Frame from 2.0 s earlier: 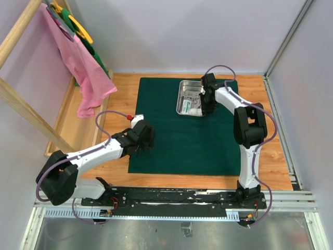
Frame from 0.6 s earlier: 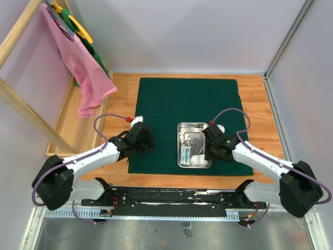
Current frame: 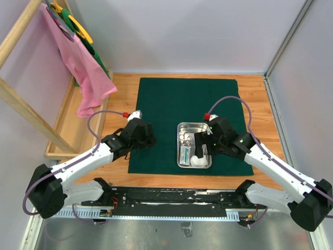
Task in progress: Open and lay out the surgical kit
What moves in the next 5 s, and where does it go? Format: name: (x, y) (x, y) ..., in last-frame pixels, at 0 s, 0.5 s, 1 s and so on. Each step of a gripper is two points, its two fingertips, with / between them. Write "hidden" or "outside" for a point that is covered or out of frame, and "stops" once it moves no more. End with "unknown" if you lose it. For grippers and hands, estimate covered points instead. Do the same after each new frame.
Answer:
white gauze pad: (199, 161) (199, 161) (198, 157) (197, 156) (197, 156) (198, 159) (198, 163) (198, 164) (199, 163) (203, 160) (218, 158)
white and green packet: (185, 155) (185, 155) hidden (184, 147) (184, 147) (184, 151) (185, 156) stops
robot's left gripper: (142, 142)/(155, 140) (140, 145)/(155, 143) (141, 147)/(156, 146) (142, 148)/(156, 147) (142, 148)/(156, 147) (142, 147)/(157, 146) (142, 150)/(157, 149) (143, 150)/(157, 149) (144, 150)/(158, 148) stops
robot's right gripper: (196, 153)/(213, 149) (191, 164)/(205, 160) (183, 161)/(196, 158) (186, 161)/(201, 157) (188, 152)/(194, 150) (188, 162)/(194, 160) (195, 167)/(203, 163) (193, 167)/(204, 164) (199, 166)/(201, 166) (198, 154)/(201, 154) (220, 156)/(222, 156)

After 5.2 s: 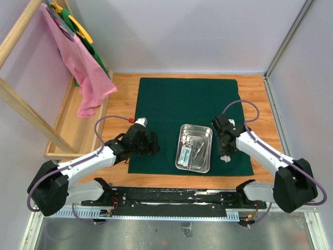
white gauze pad: (225, 157) (232, 153) (228, 154) stops
robot's right gripper: (224, 155)/(226, 155) (232, 150)/(234, 150) (223, 152)/(232, 153) (224, 147)/(233, 148) (226, 151)/(229, 151) (225, 154)/(229, 155) (222, 142)/(228, 142) (209, 138)/(215, 138) (201, 140)/(208, 138) (194, 135)/(202, 134) (179, 153)/(188, 153)

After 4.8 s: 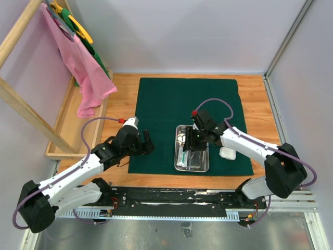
white and green packet: (183, 157) (182, 158) (183, 159) (181, 156) (172, 147) (160, 147) (151, 154) stops
robot's left gripper: (139, 148)/(154, 146) (139, 148)/(153, 147) (139, 148)/(153, 147) (139, 148)/(153, 147) (138, 148)/(152, 147) (130, 141)/(142, 139) (128, 144)/(140, 141) (131, 141)/(144, 138) (151, 151)/(166, 150) (153, 145)/(168, 145) (154, 145)/(168, 145)
robot's right gripper: (184, 150)/(191, 151) (177, 156)/(185, 156) (180, 157)/(185, 157) (184, 156)/(186, 156) (180, 145)/(182, 145) (157, 148)/(158, 147) (146, 155)/(151, 154) (161, 144)/(171, 142) (190, 148)/(197, 146) (190, 149)/(196, 147) (189, 148)/(194, 147)

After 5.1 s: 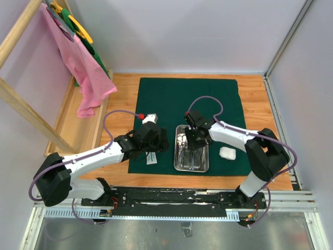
steel ring-handled forceps: (192, 154) (193, 155) (195, 154) (207, 132) (221, 107) (223, 104) (223, 103) (223, 100) (226, 98) (227, 96) (228, 94)
robot's left gripper: (154, 145)/(168, 145) (154, 145)/(169, 145) (154, 145)/(169, 145) (154, 144)/(168, 144) (154, 142)/(169, 141) (153, 140)/(167, 140) (152, 140)/(167, 140) (151, 140)/(166, 140) (152, 140)/(166, 139) stops
robot's right gripper: (189, 149)/(194, 148) (190, 149)/(193, 149) (193, 147)/(195, 146) (199, 122)/(201, 122) (220, 95)/(220, 95) (219, 105)/(226, 105) (221, 107)/(224, 107) (223, 103)/(224, 103) (225, 100)/(227, 100) (228, 97)/(230, 97) (227, 95)/(232, 96)

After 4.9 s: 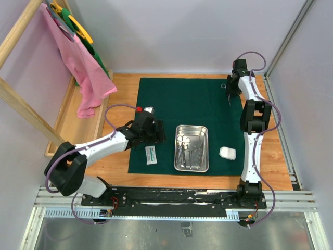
small steel scissors: (184, 153) (184, 153) (184, 153) (184, 153) (184, 153) (184, 153) (185, 154) (187, 145) (200, 119) (214, 103) (213, 99)
robot's left gripper: (151, 139)/(165, 137) (149, 134)/(164, 133) (143, 131)/(159, 129) (141, 130)/(157, 130) (140, 133)/(156, 132) (140, 134)/(156, 133) (140, 134)/(156, 134) (140, 134)/(156, 133) (141, 135)/(157, 134) (145, 136)/(161, 134) (145, 132)/(161, 131)
robot's right gripper: (227, 95)/(232, 96) (222, 86)/(239, 88) (193, 122)/(199, 122) (180, 150)/(186, 149) (182, 154)/(186, 153) (182, 153)/(185, 153) (183, 152)/(184, 152) (181, 141)/(182, 140) (202, 109)/(203, 109) (213, 100)/(214, 100) (213, 96)/(214, 96)

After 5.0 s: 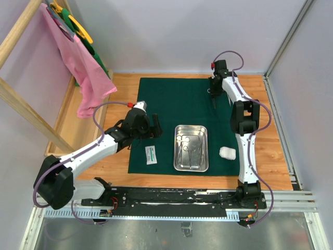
robot's right gripper: (213, 96)/(214, 96) (217, 93)/(220, 94) (215, 91)/(218, 91) (213, 88)/(216, 88) (212, 89)/(218, 90) (208, 83)/(215, 84) (191, 142)/(198, 141) (200, 151)/(202, 151) (201, 153)/(202, 153) (200, 152)/(200, 152) (195, 142)/(196, 142)

